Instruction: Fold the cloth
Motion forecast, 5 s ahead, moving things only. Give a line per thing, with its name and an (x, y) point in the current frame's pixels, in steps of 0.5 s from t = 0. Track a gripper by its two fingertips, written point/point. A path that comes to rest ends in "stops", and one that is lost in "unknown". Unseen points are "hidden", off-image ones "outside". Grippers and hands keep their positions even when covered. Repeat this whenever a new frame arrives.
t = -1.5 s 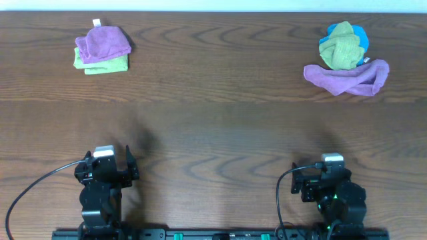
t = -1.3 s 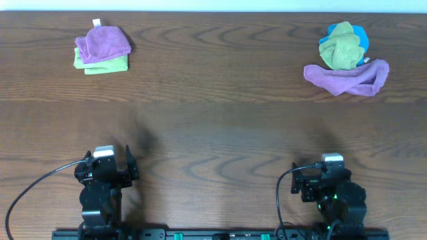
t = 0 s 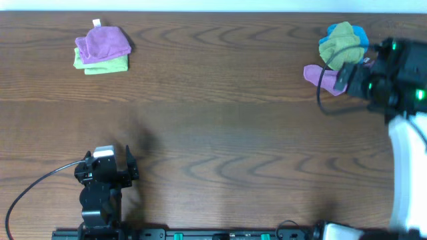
green cloth: (342, 48) (342, 48) (342, 48) (341, 48) (339, 48) (340, 50) (320, 62) (276, 89) (258, 116) (226, 130) (214, 126)
robot's right gripper: (339, 70)/(375, 81) (343, 55)/(378, 67) (357, 36)/(389, 50) (343, 38)/(370, 52) (336, 48)/(351, 56) (342, 55)/(342, 55) (321, 59)/(321, 59) (264, 98)/(264, 98) (261, 130)/(261, 130) (228, 131)/(228, 131) (203, 134)/(203, 134)

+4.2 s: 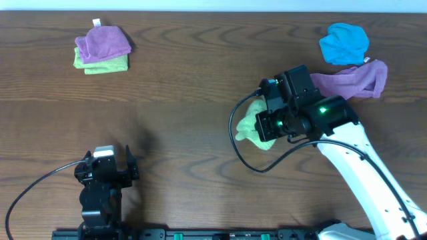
green cloth: (259, 125) (205, 134) (220, 120) (225, 115) (225, 115) (225, 115) (225, 115) (225, 115) (226, 114) (228, 112) (232, 114)
robot's left gripper: (91, 152)/(127, 147) (91, 152)/(127, 147) (91, 152)/(127, 147) (91, 152)/(127, 147) (103, 149)/(137, 148) (108, 150)/(142, 147) (135, 133)/(164, 122) (154, 122)/(178, 111) (156, 118)/(179, 109) (156, 116)/(179, 107) (156, 113)/(178, 105)
robot's right gripper: (256, 126)/(256, 126) (206, 139)/(206, 139) (211, 118)/(222, 115) (260, 87)/(292, 92) (244, 107)/(276, 105) (247, 122)/(276, 116) (242, 121)/(268, 112) (244, 122)/(260, 116) (254, 122)/(254, 122) (254, 107)/(255, 107) (256, 107)/(256, 107)

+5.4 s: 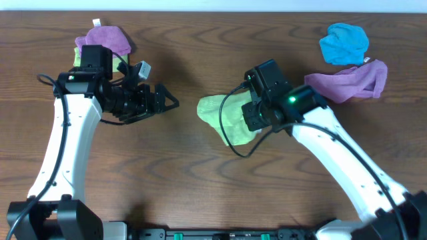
green cloth: (235, 117) (242, 121) (242, 121) (242, 121) (241, 121) (240, 114) (251, 93) (258, 83) stops
robot's left gripper: (155, 112)/(178, 104) (155, 110)/(178, 103) (163, 111)/(187, 106) (163, 111)/(187, 106) (162, 111)/(186, 106) (160, 111)/(185, 107) (160, 113)/(185, 108) (161, 112)/(186, 108) (193, 101)/(218, 99) (215, 99)/(238, 96) (223, 102)/(247, 99)
robot's right gripper: (249, 116)/(259, 113) (250, 108)/(262, 104) (238, 127)/(252, 120) (232, 130)/(249, 121) (238, 124)/(238, 124) (241, 89)/(241, 89) (276, 50)/(276, 50) (256, 56)/(284, 52) (259, 75)/(291, 78) (275, 80)/(300, 89) (271, 81)/(297, 91)

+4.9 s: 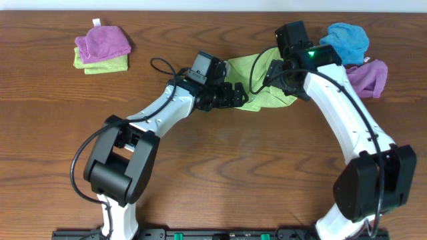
green cloth: (261, 82) (261, 82) (261, 82) (261, 82) (260, 82) (257, 83) (256, 84) (252, 87) (250, 90) (231, 94) (213, 72)
robot's left gripper: (223, 101)/(248, 99) (219, 104)/(243, 98) (225, 102)/(248, 92) (235, 99)/(236, 98) (232, 98)/(232, 98) (231, 98)/(231, 98) (232, 99)/(232, 99) (217, 99)/(218, 99) (208, 107)/(209, 106) (188, 88)/(189, 88) (177, 58)/(178, 58)
robot's right gripper: (273, 80)/(298, 90) (271, 84)/(297, 94) (270, 85)/(296, 95) (267, 85)/(293, 96) (259, 92)/(278, 100) (253, 93)/(270, 100) (255, 99)/(264, 103) (267, 111)/(267, 111) (278, 117)/(278, 117) (259, 102)/(259, 102) (258, 60)/(258, 60)

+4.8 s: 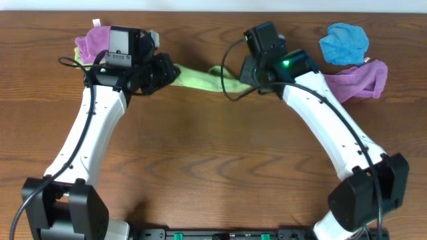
green cloth: (215, 80) (211, 55) (215, 55) (219, 65) (220, 78) (221, 88) (222, 105) (223, 120) (226, 127) (226, 121) (226, 113)
robot's left gripper: (178, 70)/(179, 69) (176, 40)/(176, 40) (179, 35)/(180, 35) (182, 41)/(183, 41) (180, 74)/(181, 74) (180, 101)/(180, 101) (183, 134)/(183, 134) (184, 157)/(185, 157) (184, 161)/(184, 161) (185, 155)/(185, 155) (184, 120)/(185, 120)
robot's right gripper: (255, 72)/(255, 72) (267, 36)/(267, 36) (264, 28)/(264, 28) (271, 41)/(271, 41) (268, 76)/(268, 76) (265, 100)/(265, 100) (267, 132)/(267, 132) (266, 158)/(266, 158) (268, 166)/(268, 166) (270, 151)/(270, 151) (270, 120)/(270, 120)

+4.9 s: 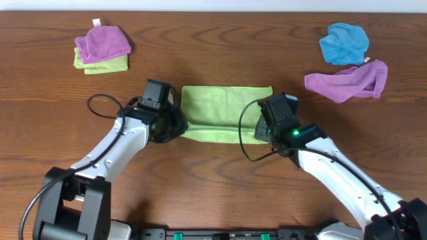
green cloth: (226, 114) (226, 108) (226, 105) stops
robot's left gripper: (184, 127)/(184, 127) (183, 103)/(184, 102) (185, 90)/(186, 90) (185, 84)/(186, 84) (179, 88)/(186, 84) (167, 86)/(190, 75) (192, 81)/(192, 81) (198, 96)/(198, 95) (197, 100)/(197, 100) stops
robot's right gripper: (269, 126)/(269, 126) (269, 103)/(269, 103) (268, 94)/(268, 94) (266, 89)/(266, 89) (269, 89)/(276, 91) (268, 83)/(297, 93) (269, 99)/(298, 115) (264, 101)/(290, 119) (257, 103)/(281, 123) (255, 104)/(276, 123) (255, 105)/(274, 122)

